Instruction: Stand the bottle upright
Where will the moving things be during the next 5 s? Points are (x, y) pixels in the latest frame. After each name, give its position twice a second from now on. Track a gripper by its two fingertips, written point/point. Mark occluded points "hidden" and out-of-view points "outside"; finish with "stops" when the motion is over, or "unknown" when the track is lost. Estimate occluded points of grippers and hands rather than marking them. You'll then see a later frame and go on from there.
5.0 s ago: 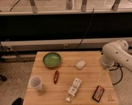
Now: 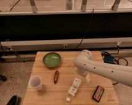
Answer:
robot's right gripper: (86, 80)/(73, 72) (84, 81)/(71, 74) (83, 82)/(69, 76) (82, 83)/(69, 78) (82, 85)/(69, 79) (82, 85)/(69, 80) (82, 86)/(69, 80) stops

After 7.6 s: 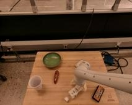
clear plastic bottle with white label: (76, 90) (76, 90) (76, 90) (76, 90) (76, 90) (75, 88) (76, 85) (77, 83) (78, 80) (79, 77) (80, 75)
robot's right gripper: (83, 89)/(70, 83) (83, 92)/(69, 85) (81, 94)/(68, 87) (78, 94)/(69, 88) (75, 91)/(73, 90) (74, 87)/(73, 87) (75, 82)/(75, 81) (78, 80)/(77, 79) (79, 78)/(78, 78) (79, 77)/(78, 77) (79, 75)/(78, 75)

